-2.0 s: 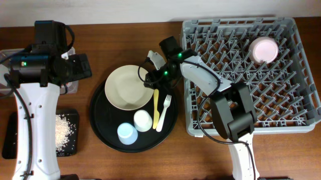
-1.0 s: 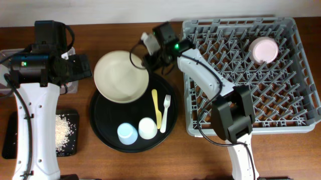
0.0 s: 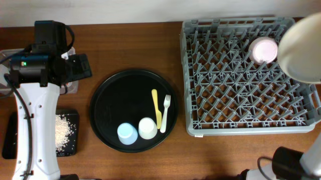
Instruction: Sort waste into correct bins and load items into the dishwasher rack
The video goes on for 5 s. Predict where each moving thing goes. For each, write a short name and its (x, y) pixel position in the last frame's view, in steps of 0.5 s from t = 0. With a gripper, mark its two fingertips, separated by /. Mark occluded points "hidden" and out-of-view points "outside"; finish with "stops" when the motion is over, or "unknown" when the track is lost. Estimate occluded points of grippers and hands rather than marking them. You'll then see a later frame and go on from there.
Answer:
cream plate: (311, 48) (283, 44) (266, 43) (263, 46) (255, 53) (237, 63) (222, 70) (219, 71) stops
robot's right gripper: outside (289, 24)/(289, 24) (267, 38)/(267, 38) (271, 33)/(272, 33) (268, 41)/(268, 41) (230, 47)/(233, 45) (196, 63)/(213, 58) (172, 102)/(184, 98) (142, 128)/(155, 116) (142, 130)/(155, 118) (143, 127)/(152, 118)

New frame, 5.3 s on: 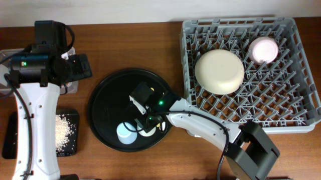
white cup: (147, 126) (147, 125) (148, 124) (148, 124) (148, 123) (148, 122) (148, 122) (164, 105) (254, 91) (268, 95) (277, 101)
robot's right gripper: (141, 125)/(151, 117) (143, 124)/(152, 116) (141, 125)/(152, 114) (143, 130)/(156, 118) (141, 130)/(156, 116) (141, 128)/(154, 116) (141, 125)/(151, 116) (160, 103)/(172, 96) (253, 82)/(268, 86) (272, 89)/(286, 95) (274, 93)/(287, 99)

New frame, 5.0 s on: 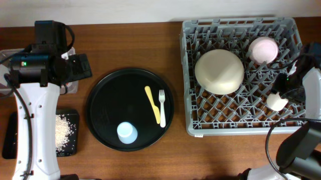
white cup: (277, 101) (277, 102) (273, 102) (268, 104) (265, 103) (265, 103) (265, 103) (264, 104) (262, 106) stops
robot's right gripper: (274, 93)/(287, 99) (273, 92)/(286, 98) (269, 93)/(281, 98) (266, 96)/(278, 101) (263, 96)/(280, 104) (274, 93)/(275, 93) (270, 99)/(270, 99) (274, 95)/(274, 95) (269, 106)/(269, 106) (303, 110)/(303, 110) (313, 137)/(313, 137)

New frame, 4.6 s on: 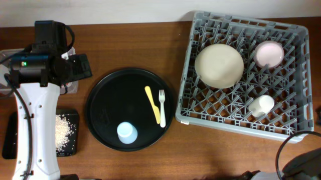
light blue cup: (127, 132) (127, 132) (127, 132) (127, 132) (127, 132) (127, 132) (127, 132) (127, 133) (128, 133) (132, 129) (164, 108)
robot's right gripper: (315, 121)/(315, 121) (314, 138)/(314, 138) (310, 137)/(310, 137) (312, 127)/(312, 127) (312, 119)/(312, 120) (234, 66)/(250, 69) (133, 133)/(141, 110) (120, 147)/(124, 122) (122, 142)/(126, 119) (124, 137)/(127, 123) (162, 105)/(172, 94)

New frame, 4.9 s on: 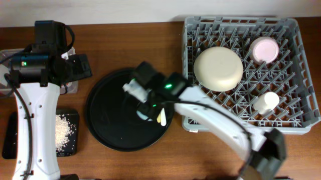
light blue cup: (146, 111) (235, 96) (231, 105) (228, 112) stops
white plastic fork: (162, 107) (162, 107) (162, 107) (162, 107) (162, 107) (162, 107) (162, 107) (163, 107) (163, 107) (165, 103) (214, 73)
robot's right gripper: (143, 114)/(151, 101) (230, 89)/(245, 88) (229, 104)/(242, 103) (224, 98)/(250, 97) (152, 109)/(171, 95) (149, 103)/(162, 99) (155, 105)/(166, 102) (161, 104)/(170, 104) (161, 104)/(167, 104) (164, 101)/(167, 101) (213, 70)/(216, 71)

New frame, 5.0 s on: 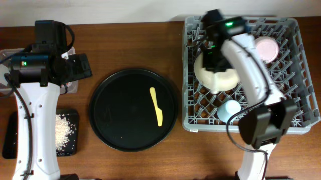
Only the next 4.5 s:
white plastic fork: (214, 73) (243, 113) stops
yellow plastic knife: (156, 107) (156, 107) (156, 107) (156, 107) (155, 107) (153, 105) (234, 61) (247, 76) (244, 86) (242, 87)
robot's right gripper: (213, 70)/(216, 71) (250, 67)/(254, 67) (165, 80)/(168, 79) (157, 115)/(165, 112) (158, 122)/(164, 120) (160, 120)/(160, 120) (230, 89)/(231, 89) (254, 95)/(254, 95) (244, 94)/(255, 94) (234, 80)/(260, 82)

